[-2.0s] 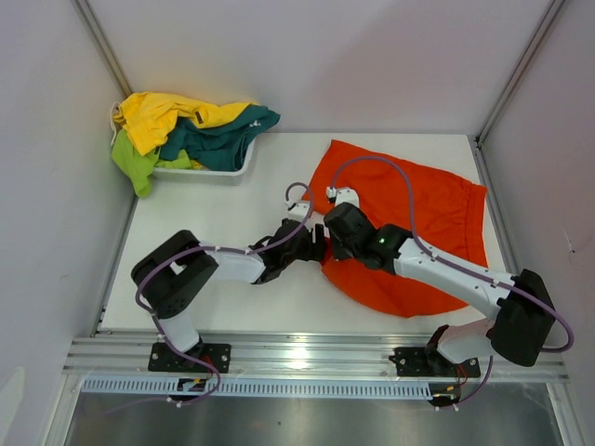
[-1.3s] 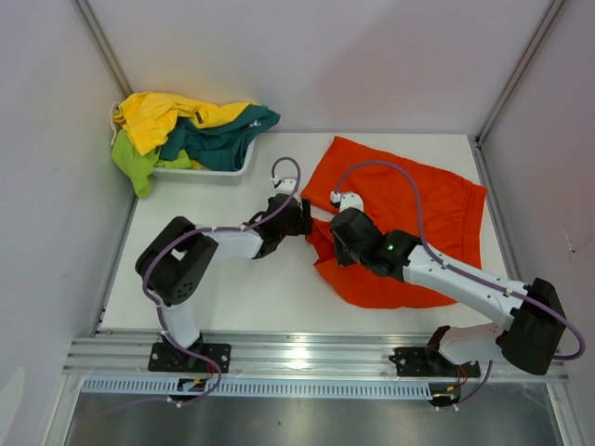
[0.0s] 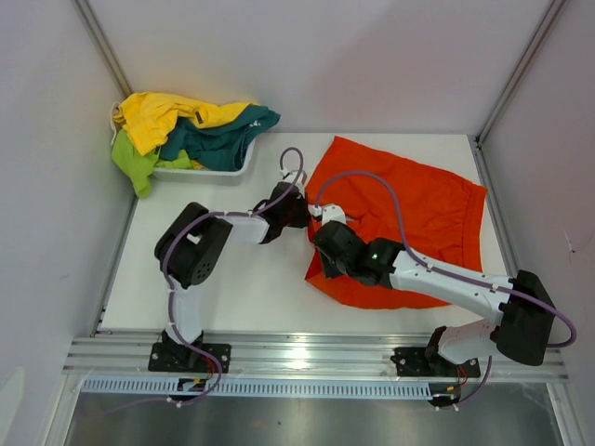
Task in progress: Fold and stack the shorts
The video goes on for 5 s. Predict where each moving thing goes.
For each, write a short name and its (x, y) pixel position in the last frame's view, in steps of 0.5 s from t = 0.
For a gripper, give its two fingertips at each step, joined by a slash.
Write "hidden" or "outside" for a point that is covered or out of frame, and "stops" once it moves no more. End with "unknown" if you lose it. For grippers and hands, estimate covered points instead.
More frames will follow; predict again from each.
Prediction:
orange shorts: (393, 226) (391, 228) (389, 229) (389, 230) (389, 230) (373, 224) (357, 217) stops
robot's left gripper: (310, 216)/(310, 216) (297, 208)/(304, 208) (284, 197)/(297, 197) (297, 217)/(313, 216) (315, 221)/(316, 221) (287, 202)/(287, 202) (275, 191)/(287, 188) (256, 200)/(276, 195) (234, 232)/(260, 221) (243, 271)/(265, 256) (245, 278)/(266, 259)
robot's right gripper: (325, 263)/(325, 263) (308, 274)/(330, 265) (336, 244)/(356, 244) (368, 217)/(386, 222) (411, 217)/(426, 226) (431, 236)/(435, 240) (423, 246)/(429, 251) (424, 244)/(435, 255) (417, 263)/(434, 286) (429, 273)/(438, 290) (434, 279)/(434, 279)

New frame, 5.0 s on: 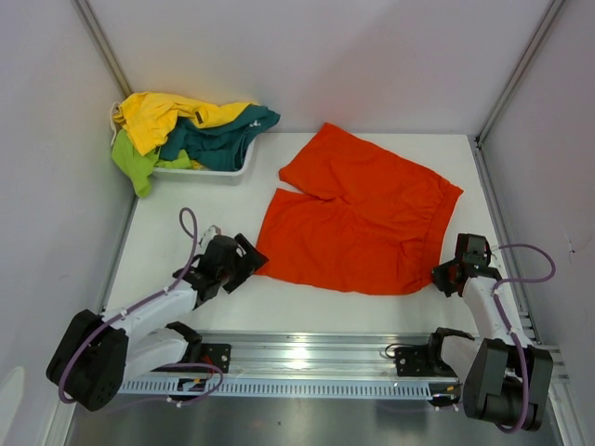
orange shorts: (357, 217) (357, 217) (356, 217) (351, 213) (353, 203) (355, 198) (356, 193) (357, 186) (356, 177) (360, 177) (364, 179)
robot's left gripper: (245, 277)/(266, 259) (257, 276)/(270, 262) (259, 271)/(259, 271) (240, 253)/(240, 253) (234, 212)/(234, 212) (262, 163)/(262, 163) (275, 130)/(275, 130) (287, 122)/(287, 122) (297, 108)/(297, 108) (304, 107)/(304, 107) (296, 111)/(297, 110)
robot's right gripper: (434, 279)/(434, 279) (435, 277)/(435, 277) (435, 278)/(435, 278) (424, 277)/(424, 277) (428, 262)/(428, 262) (441, 243)/(441, 243) (442, 231)/(442, 231) (449, 219)/(449, 219) (452, 205)/(452, 205) (450, 202)/(450, 202) (456, 202)/(455, 203)

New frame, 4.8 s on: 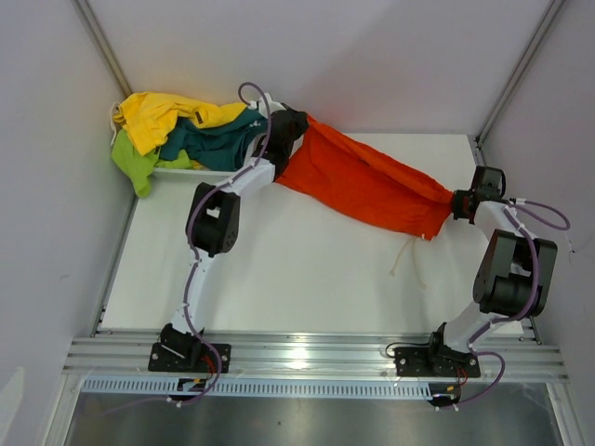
orange shorts: (363, 178) (366, 180) (366, 180) (365, 180) (363, 179) (360, 178) (353, 178) (347, 179) (345, 179) (343, 179) (356, 189)
robot's left gripper: (303, 114)/(304, 114) (284, 107)/(297, 95) (279, 111)/(298, 97) (314, 138)/(340, 132) (331, 155)/(355, 152) (348, 173)/(373, 174) (369, 188)/(392, 192) (375, 215)/(396, 217) (377, 215)/(396, 217) (377, 222)/(394, 222) (366, 208)/(385, 206)
robot's right gripper: (454, 203)/(454, 203) (464, 171)/(462, 200) (467, 161)/(475, 189) (440, 209)/(451, 229) (433, 200)/(444, 220) (429, 207)/(432, 214) (419, 204)/(428, 221) (410, 222)/(413, 228) (404, 223)/(408, 229) (405, 224)/(405, 224) (419, 231)/(419, 231)

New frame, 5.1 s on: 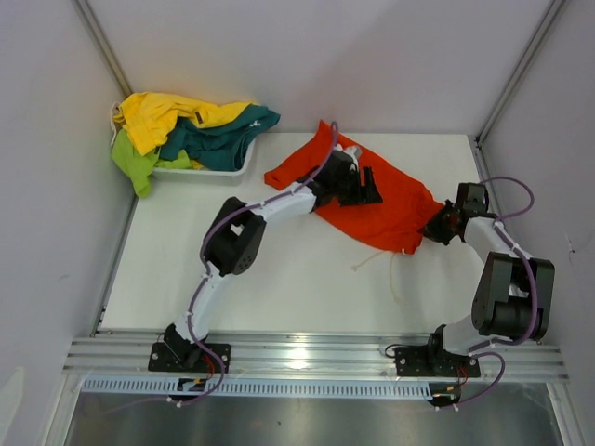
orange shorts: (358, 190) (363, 203) (363, 214) (361, 220) (355, 220) (350, 229) (339, 228) (338, 232) (321, 226) (311, 224) (303, 225)
robot's left gripper: (362, 203)/(381, 201) (335, 172)/(353, 168) (369, 202)/(386, 201) (366, 221)/(382, 219) (354, 229)/(370, 224) (360, 250)/(379, 243) (348, 234)/(367, 226) (338, 228)/(357, 220) (274, 205)/(292, 193) (242, 245)/(260, 232) (252, 237)/(268, 226)
robot's right gripper: (421, 232)/(421, 232) (426, 248)/(426, 248) (424, 262)/(424, 262) (428, 251)/(428, 251) (432, 246)/(432, 246) (429, 214)/(429, 214) (405, 206)/(405, 206) (403, 219)/(403, 219) (378, 198)/(378, 198) (360, 194)/(360, 194) (325, 195)/(325, 195)

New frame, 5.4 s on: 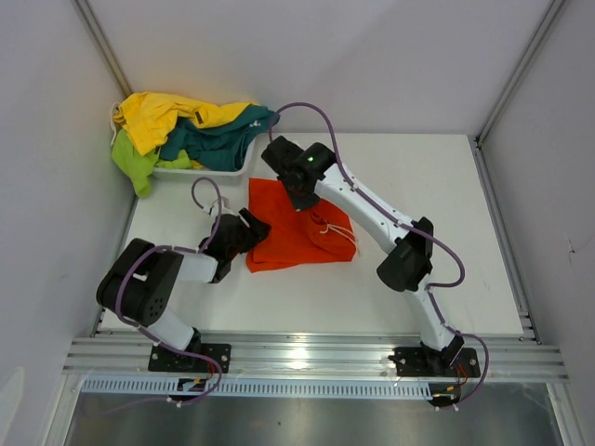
orange shorts: (296, 227) (292, 227) (290, 227) (294, 225) (296, 224) (296, 224) (296, 224) (296, 224) (296, 223) (295, 220) (286, 217)
robot's left gripper: (255, 236)/(269, 226) (256, 236)/(269, 227) (257, 236)/(270, 227) (247, 249)/(261, 239) (236, 256)/(253, 247) (249, 236)/(270, 231) (254, 240)/(275, 235) (255, 240)/(277, 236) (258, 239)/(278, 235) (265, 243)/(280, 241) (267, 248)/(282, 246)
robot's right gripper: (308, 207)/(308, 207) (285, 219)/(285, 219) (261, 221)/(270, 216) (251, 218)/(272, 205) (287, 211)/(311, 203) (309, 219)/(325, 212) (306, 216)/(320, 210) (303, 220)/(316, 213) (312, 216)/(314, 215) (307, 205)/(307, 205) (278, 191)/(278, 191)

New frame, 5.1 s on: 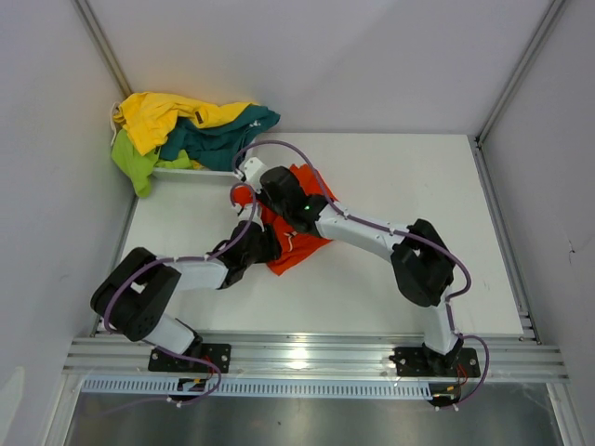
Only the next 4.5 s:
orange shorts: (285, 216) (282, 215) (282, 215) (283, 215) (284, 215) (284, 215) (287, 219) (292, 231) (290, 235) (290, 235)
robot's left gripper: (268, 247)/(282, 246) (269, 248)/(281, 246) (270, 248)/(283, 247) (269, 251)/(282, 250) (266, 254)/(280, 254) (255, 246)/(279, 243) (242, 230)/(266, 220) (242, 230)/(265, 220) (246, 226)/(269, 217) (255, 224)/(263, 222)
robot's right gripper: (274, 191)/(274, 191) (247, 197)/(247, 197) (244, 212)/(245, 211) (253, 181)/(265, 175) (321, 180)/(335, 180) (330, 195)/(343, 197) (329, 215)/(331, 216) (324, 253)/(330, 253) (328, 247)/(346, 249) (324, 225)/(340, 230)

